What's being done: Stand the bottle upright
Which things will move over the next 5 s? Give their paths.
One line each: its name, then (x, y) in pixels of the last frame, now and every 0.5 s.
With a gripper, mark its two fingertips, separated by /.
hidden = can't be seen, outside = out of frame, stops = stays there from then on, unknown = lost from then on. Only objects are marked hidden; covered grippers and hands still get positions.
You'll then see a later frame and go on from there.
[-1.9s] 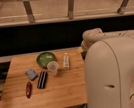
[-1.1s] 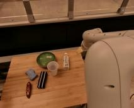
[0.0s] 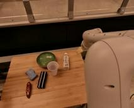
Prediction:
robot's right gripper: (78, 53)/(88, 47) (76, 52)/(86, 45) (70, 52)/(79, 45) (66, 52)/(75, 46) (65, 52)/(74, 46) (62, 52)/(70, 46) (62, 53)/(70, 47) (62, 53)/(70, 47) (62, 53)/(71, 47) (67, 56)/(76, 51) (66, 58)/(75, 53)

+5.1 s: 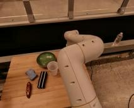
robot's right gripper: (65, 58)/(74, 52) (64, 57)/(73, 52) (63, 57)/(71, 52) (62, 59)/(70, 54) (64, 59)/(70, 55) (66, 57)/(68, 56) (67, 56)/(68, 56) (72, 55)/(72, 55) (74, 57)/(75, 56) (73, 56)/(74, 56) (73, 55)/(74, 55)

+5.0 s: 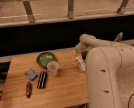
small white-labelled plastic bottle: (80, 63) (80, 59) (77, 57) (75, 55) (71, 53) (67, 52) (65, 52) (65, 52) (65, 52) (63, 49) (65, 48)
robot's right gripper: (73, 55)/(74, 55) (73, 51)/(73, 51) (70, 50)/(70, 49) (67, 48)/(68, 48) (64, 47)/(65, 46) (61, 45)/(61, 45) (61, 45)/(61, 44) (60, 45)/(61, 44) (61, 45)/(61, 44) (58, 42)/(58, 42) (59, 40)/(59, 40)

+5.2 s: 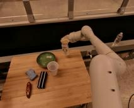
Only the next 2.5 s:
small white-labelled plastic bottle: (66, 49) (66, 50) (67, 51) stops
robot's right gripper: (61, 41)/(61, 41) (63, 43)/(64, 42) (64, 44)/(64, 44) (63, 46)/(65, 42) (63, 48)/(66, 40) (63, 48)/(66, 40)

